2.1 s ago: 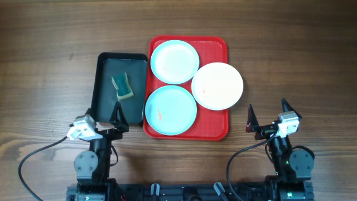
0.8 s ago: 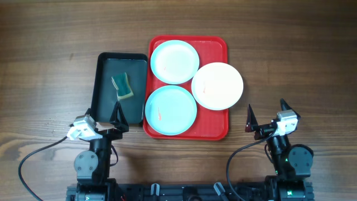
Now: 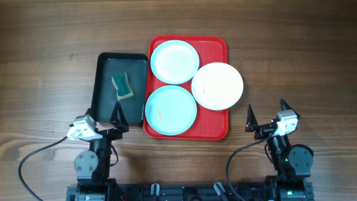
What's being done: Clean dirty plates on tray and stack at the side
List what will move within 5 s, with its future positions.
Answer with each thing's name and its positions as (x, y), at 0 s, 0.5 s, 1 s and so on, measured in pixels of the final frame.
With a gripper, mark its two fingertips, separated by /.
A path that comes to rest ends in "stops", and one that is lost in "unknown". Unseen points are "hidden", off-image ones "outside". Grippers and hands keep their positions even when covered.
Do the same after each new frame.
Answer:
robot's left gripper: (92, 109)/(117, 103) (92, 109)/(117, 103) (92, 109)/(117, 103) (92, 109)/(117, 103) (83, 98)/(111, 90) (119, 76)/(130, 71) (123, 83)/(123, 83) (117, 85)/(120, 84) (116, 87)/(120, 86) stops
robot's right gripper: (249, 105)/(280, 99) (249, 105)/(280, 99) (246, 105)/(272, 101) (244, 91)/(268, 88) (210, 85)/(232, 82) (207, 87)/(219, 84) (196, 100)/(208, 99) (195, 105)/(205, 105) (195, 106)/(201, 107) (193, 108)/(200, 108) (194, 106)/(194, 106)

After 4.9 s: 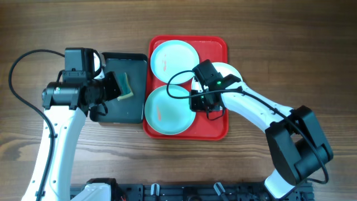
green and yellow sponge: (122, 86) (121, 86) (121, 87) (121, 87) (125, 90) (131, 94) (138, 98) hidden hidden hidden (157, 94)
robot's left gripper: (115, 88)/(120, 86) (112, 93)/(119, 90) (112, 89)/(126, 85) (116, 90)/(128, 87) (122, 89)/(124, 88) (128, 95)/(128, 95) (144, 100)/(144, 100) (142, 92)/(142, 92) (137, 87)/(137, 87) (134, 84)/(134, 84) (155, 93)/(155, 93)

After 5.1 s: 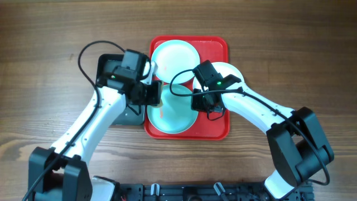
green and yellow sponge: (157, 94) (158, 104) (158, 109) (161, 111) (162, 110) (163, 109) (163, 108) (164, 107) (163, 106) (167, 107) (166, 106)
robot's left gripper: (158, 97)/(158, 97) (159, 106)/(159, 106) (161, 112)/(161, 112) (162, 114)/(163, 114) (163, 112)/(163, 112) (164, 111)/(164, 111) (164, 111)/(165, 111) (163, 110)/(168, 109) (163, 107)/(165, 107) (167, 109)/(167, 109) (173, 107)/(173, 107)

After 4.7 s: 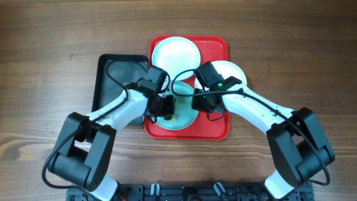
green and yellow sponge: (169, 108) (164, 104) (160, 100) (163, 101) (159, 96) (155, 90) (155, 84) (157, 78) (159, 71) (140, 68) (128, 78)
teal plate: (174, 105) (174, 105) (174, 105) (174, 105) (174, 105) (174, 105) (175, 100) (177, 93) (180, 85) (172, 64) (153, 52)
robot's left gripper: (172, 112)/(172, 112) (168, 96)/(168, 96) (160, 102)/(160, 102) (168, 103)/(168, 103) (179, 109)/(180, 109) (175, 96)/(175, 96) (135, 85)/(135, 85) (139, 74)/(139, 74) (156, 68)/(156, 68) (151, 70)/(151, 70) (110, 78)/(110, 78)
robot's right gripper: (199, 106)/(199, 106) (199, 106)/(199, 106) (199, 106)/(199, 106) (199, 106)/(199, 106) (199, 106)/(199, 106) (193, 106)/(203, 108) (199, 110)/(199, 110) (199, 106)/(199, 106) (205, 90)/(205, 90) (198, 68)/(198, 68) (169, 53)/(169, 53)

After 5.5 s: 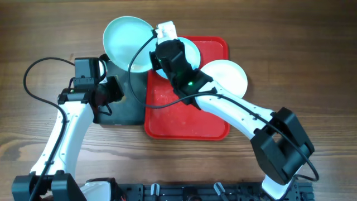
teal plate: (132, 44) (120, 41) (114, 43) (113, 48) (113, 53) (117, 54) (143, 50) (193, 42) (246, 36) (266, 41) (262, 52)
robot's right gripper: (158, 38)/(158, 38) (140, 28)/(140, 28) (133, 26)/(133, 26) (131, 31)/(131, 31) (131, 37)/(131, 37) (131, 38)/(131, 38) (163, 41)/(164, 41) (239, 33)/(239, 33) (293, 36)/(293, 36) (292, 47)/(292, 47) (288, 57)/(289, 57)

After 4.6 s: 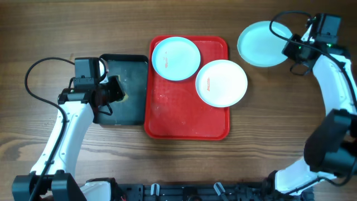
green and yellow sponge: (119, 89) (119, 89) (119, 89) (119, 90) (119, 90) (119, 90) (132, 89) (165, 93) (168, 101) (167, 103) (167, 106)
teal plate: (265, 44) (262, 54) (258, 59) stops
white plate: (221, 83) (221, 83) (221, 83) (221, 83) (220, 84) (195, 102) (185, 105) (185, 105) (184, 104) (179, 102) (181, 102)
robot's left gripper: (119, 89)/(119, 89) (119, 90)/(119, 90) (119, 90)/(119, 90) (119, 90)/(119, 90) (119, 91)/(119, 91) (119, 91)/(119, 91) (134, 89)/(134, 89) (166, 93)/(166, 93) (171, 101)/(171, 101) (170, 103)/(170, 103) (169, 105)/(169, 105)
robot's right gripper: (291, 49)/(291, 49) (287, 59)/(287, 59) (279, 68)/(280, 69) (256, 68)/(263, 70) (242, 80)/(244, 80) (218, 94)/(218, 94) (204, 96)/(211, 97) (204, 95)/(211, 94) (207, 94)/(207, 94) (203, 96)/(203, 96) (204, 96)/(204, 96)

